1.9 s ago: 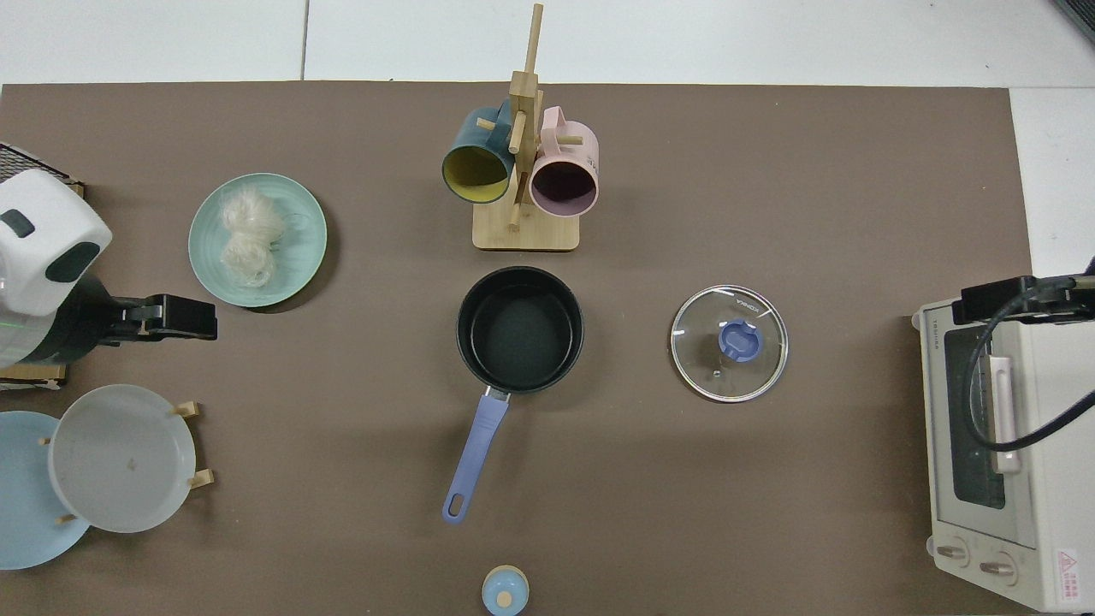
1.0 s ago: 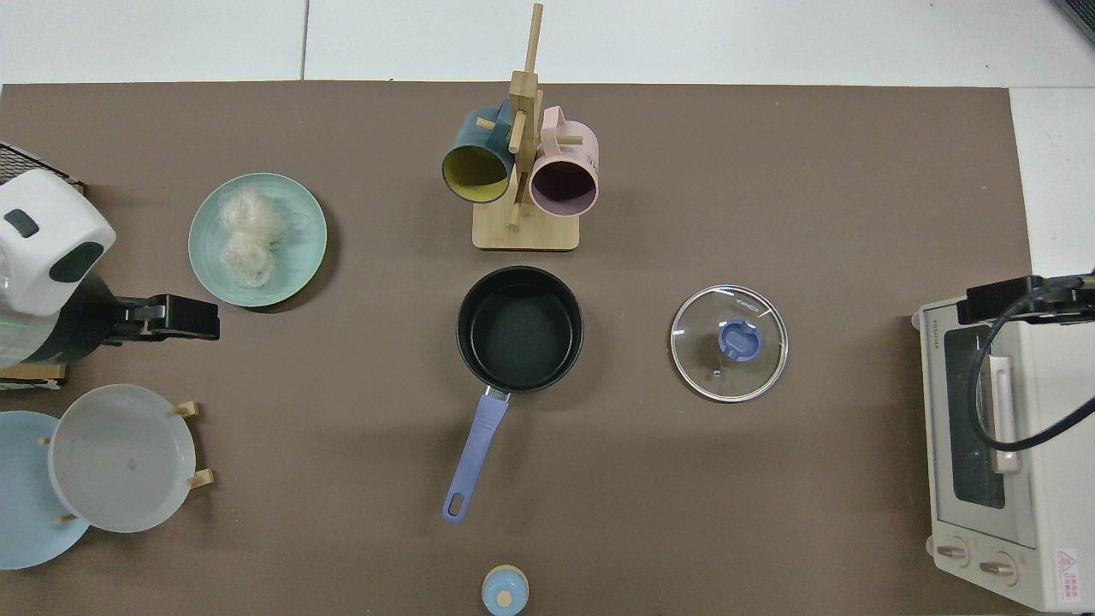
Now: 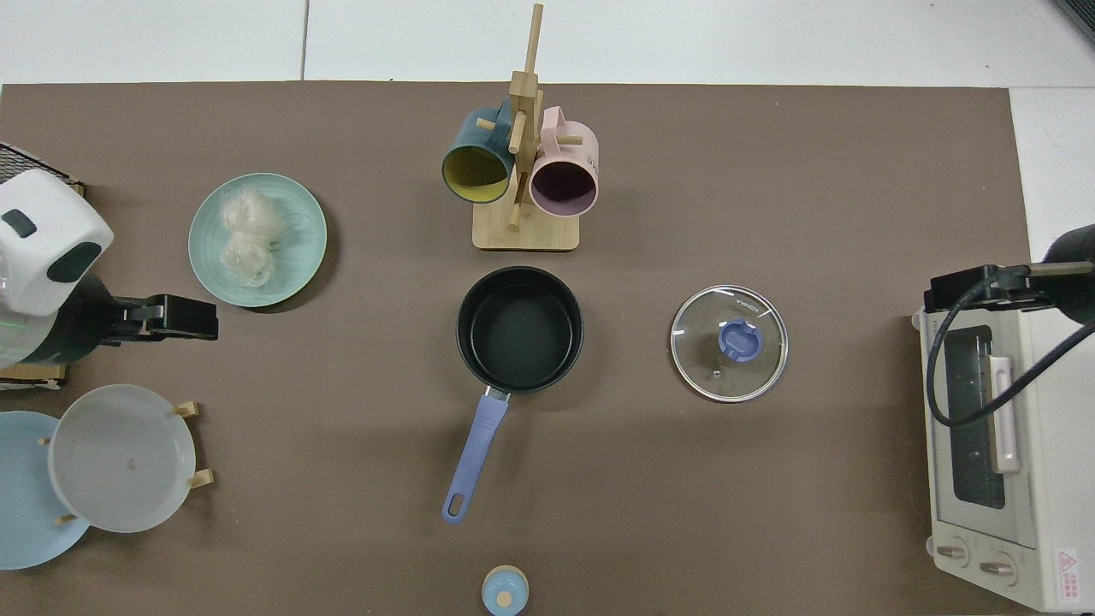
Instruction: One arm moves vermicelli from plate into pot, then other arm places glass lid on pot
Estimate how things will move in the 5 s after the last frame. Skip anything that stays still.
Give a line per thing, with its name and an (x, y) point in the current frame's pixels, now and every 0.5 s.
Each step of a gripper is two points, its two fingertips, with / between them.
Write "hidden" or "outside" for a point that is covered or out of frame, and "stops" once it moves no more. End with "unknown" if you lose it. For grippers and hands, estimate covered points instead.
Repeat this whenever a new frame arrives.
glass lid with blue knob: (729, 344) (729, 344) (729, 344) (729, 344) (729, 344) (729, 344) (729, 344) (729, 344) (730, 342) (732, 325) (774, 293)
robot's left gripper: (212, 330)/(122, 337) (212, 330)/(122, 337) (212, 330)/(122, 337) (212, 330)/(121, 337) (213, 332)/(123, 339) (158, 283)/(70, 292) (192, 220)/(121, 223) (231, 212)/(168, 216) (268, 221)/(208, 228) (273, 231)/(229, 237) (260, 235)/(234, 239)
robot's right gripper: (996, 299)/(909, 301) (940, 282)/(856, 289) (859, 262)/(784, 267) (804, 270)/(738, 275) (773, 303)/(712, 308) (768, 326)/(708, 330) (767, 335)/(708, 340) (761, 337)/(713, 342) (740, 339)/(714, 343) (753, 311)/(725, 316) (793, 281)/(761, 288)

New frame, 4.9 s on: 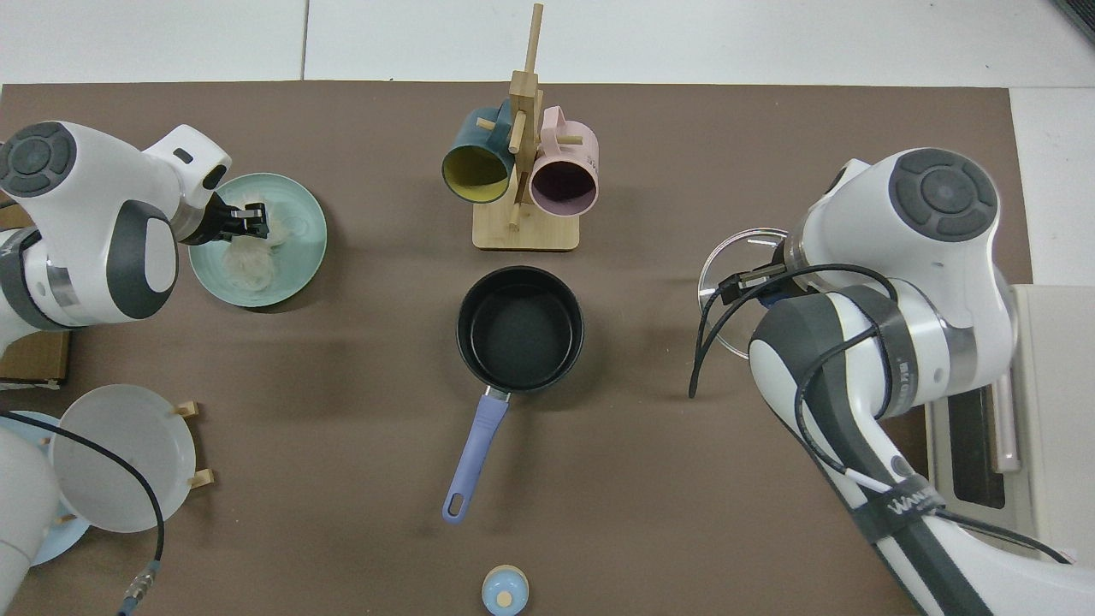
white vermicelli bundle: (250, 245) (199, 292) (341, 332) (479, 352) (516, 349) (538, 343) (529, 336) (522, 336) stops
glass lid with blue knob: (763, 294) (820, 288) (838, 299) (844, 326) (846, 333) (847, 337) (846, 337) (841, 337) (815, 335) (748, 341) (673, 355)
robot's left gripper: (263, 234)/(237, 237) (215, 273)/(183, 278) (379, 318)/(344, 327) (518, 325)/(487, 335) (542, 328)/(514, 337) (552, 313)/(526, 322) (530, 304)/(505, 312) (546, 318)/(505, 330) (538, 296)/(471, 317) (385, 253)/(303, 261) (186, 255)/(96, 256)
robot's right gripper: (786, 286)/(755, 292) (840, 278)/(806, 285) (861, 290)/(826, 298) (872, 322)/(837, 329) (869, 327)/(835, 334) (868, 328)/(834, 335) (867, 326)/(833, 333) (865, 327)/(831, 334) (848, 328)/(814, 336) (761, 334)/(726, 339) (654, 356)/(619, 357)

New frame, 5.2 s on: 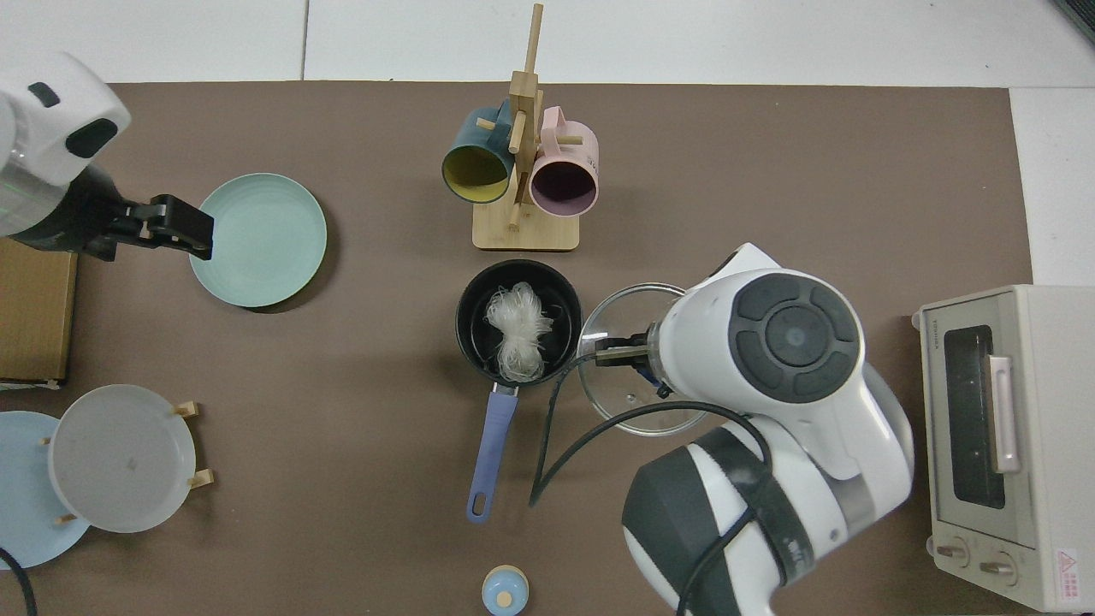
glass lid with blue knob: (654, 359) (568, 373) (525, 340) (521, 328) stops
robot's left gripper: (153, 267)/(64, 266) (90, 303)/outside (76, 313)/outside (82, 309)/outside stops
robot's right gripper: (627, 365)/(592, 365) (548, 348)/(515, 346) (547, 325)/(516, 321) (543, 317)/(512, 313) (530, 326)/(500, 323) (540, 317)/(510, 314) (536, 316)/(506, 313) (544, 315)/(496, 310) (554, 313)/(489, 306) (557, 312)/(491, 306) (574, 302)/(501, 296)

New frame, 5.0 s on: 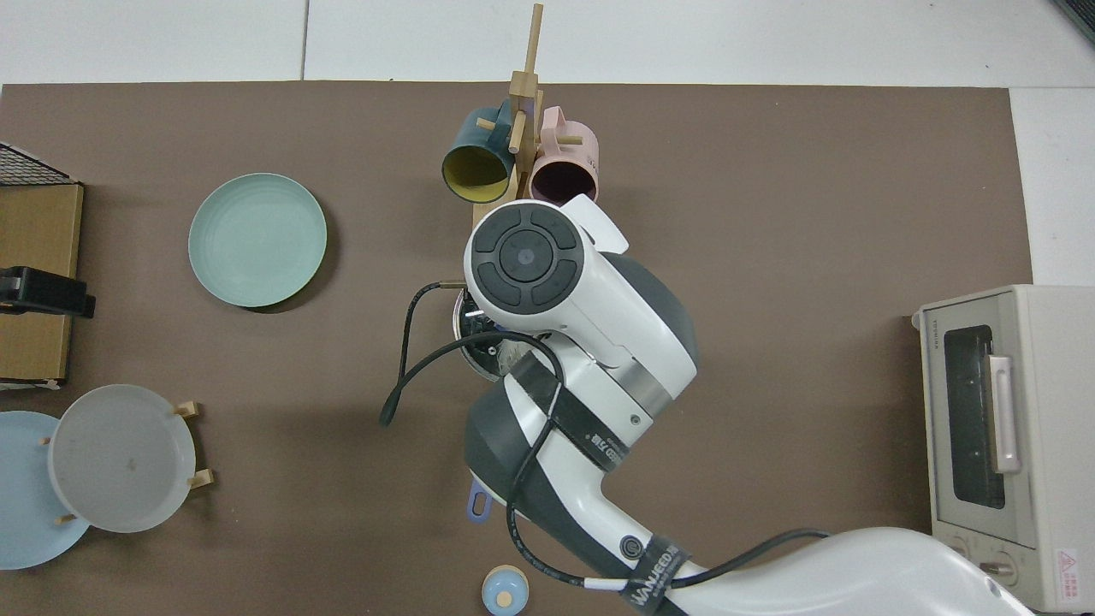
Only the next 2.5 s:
robot's right gripper: (578, 299)/(504, 293) (679, 273)/(597, 270) (848, 255)/(762, 257) (989, 255)/(901, 263) (1050, 270)/(959, 278) (1033, 279)/(942, 284)

